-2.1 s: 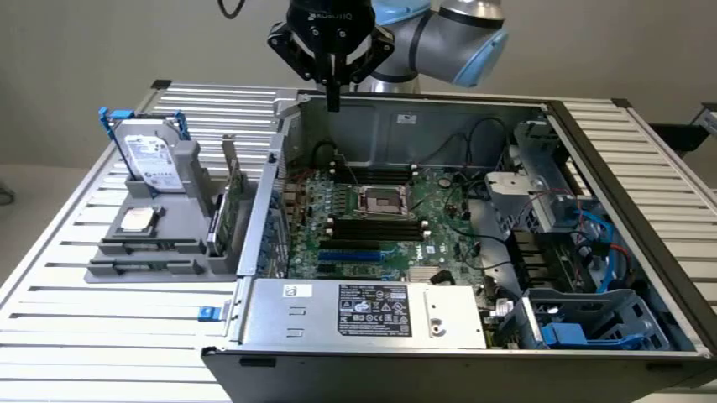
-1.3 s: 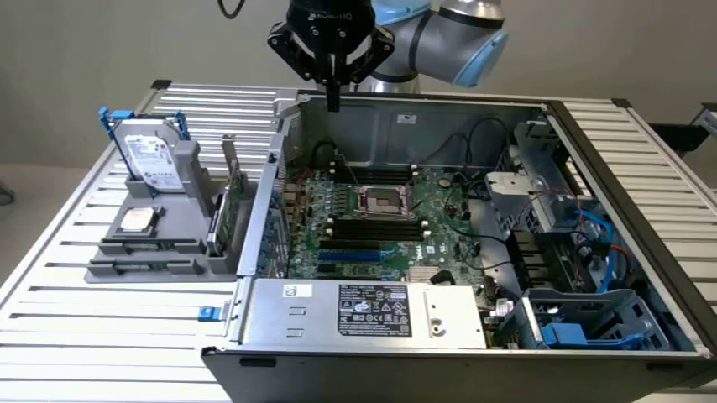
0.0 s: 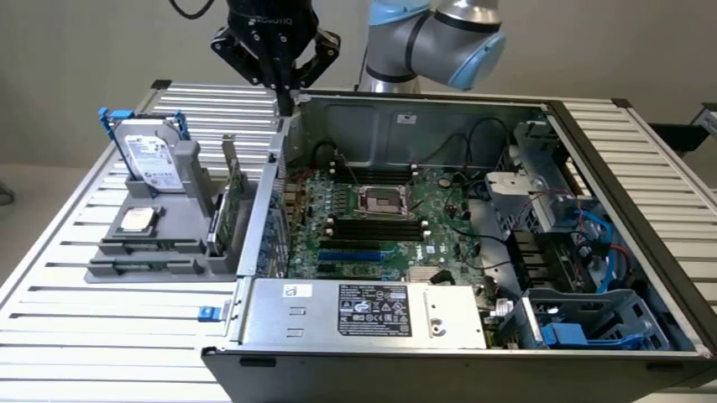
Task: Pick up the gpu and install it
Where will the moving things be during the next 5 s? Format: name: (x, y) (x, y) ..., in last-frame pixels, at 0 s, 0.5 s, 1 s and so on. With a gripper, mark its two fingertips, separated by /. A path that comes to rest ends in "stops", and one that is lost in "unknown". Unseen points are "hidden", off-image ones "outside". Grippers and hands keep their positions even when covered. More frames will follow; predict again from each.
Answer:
gripper: (287, 110)/(286, 110) (275, 114)/(274, 114) (266, 117)/(266, 117) (259, 120)/(258, 120) (249, 125)/(249, 125) (246, 129)/(246, 129) (245, 134)/(245, 134) (239, 138)/(233, 138) (227, 142)/(222, 141) (222, 144)/(210, 144) (223, 147)/(192, 146)

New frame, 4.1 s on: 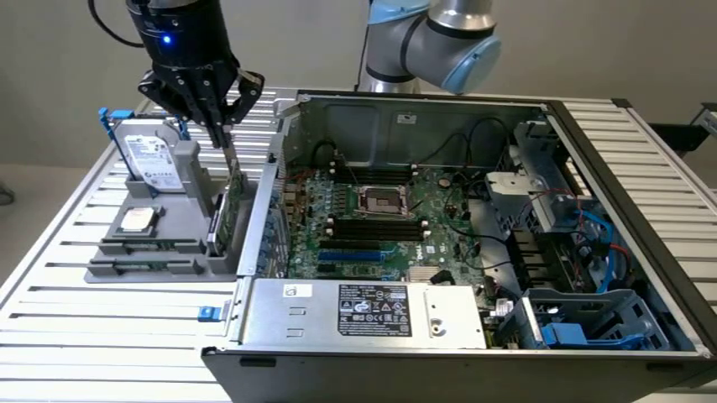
gripper: (225, 142)/(220, 142) (223, 145)/(206, 144) (222, 147)/(190, 147) (223, 147)/(187, 147) (223, 148)/(187, 147) (223, 148)/(187, 147) (223, 149)/(187, 148) (223, 155)/(187, 154) (223, 160)/(187, 159) (226, 162)/(190, 162) (227, 165)/(192, 166)

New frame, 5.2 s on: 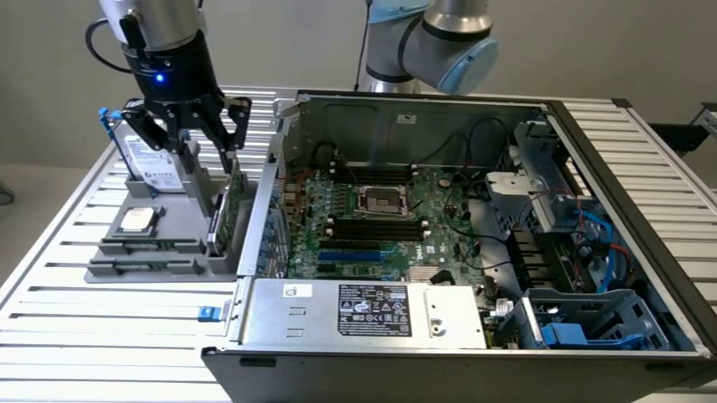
gripper: (228, 167)/(193, 168) (227, 172)/(193, 172) (227, 176)/(194, 176) (229, 179)/(196, 180) (231, 183)/(198, 184) (235, 188)/(203, 189) (238, 193)/(206, 193) (240, 199)/(209, 199) (241, 204)/(210, 204) stops

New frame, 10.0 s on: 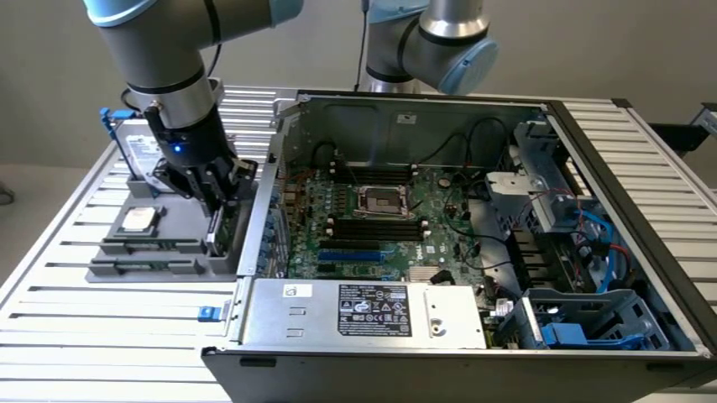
green graphics card: (226, 208) (226, 208) (226, 208) (225, 206) (224, 204) (222, 201) (218, 192) (215, 184) (211, 174) (206, 161) (202, 148)
gripper: (231, 211)/(219, 211) (231, 211)/(219, 211) (231, 211)/(219, 211) (230, 211)/(219, 210) (229, 207)/(217, 207) (227, 200)/(215, 200) (224, 191)/(211, 191) (220, 181)/(207, 180) (216, 168)/(202, 168) (211, 155)/(198, 154) (206, 141)/(192, 141)

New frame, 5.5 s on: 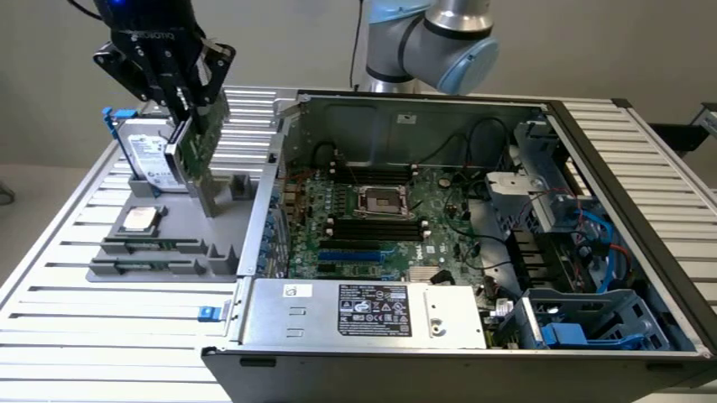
green graphics card: (197, 135) (202, 126) (206, 116) (211, 107) (221, 101) (240, 102) (258, 102) (277, 102) (296, 102) (317, 102) (329, 102)
gripper: (201, 127)/(186, 126) (197, 111)/(181, 111) (199, 95)/(182, 94) (210, 87)/(194, 86) (230, 86)/(213, 85) (249, 86)/(232, 85) (268, 87)/(251, 85) (288, 87)/(271, 85) (307, 87)/(291, 85) (328, 87)/(311, 85) (349, 88)/(332, 86)

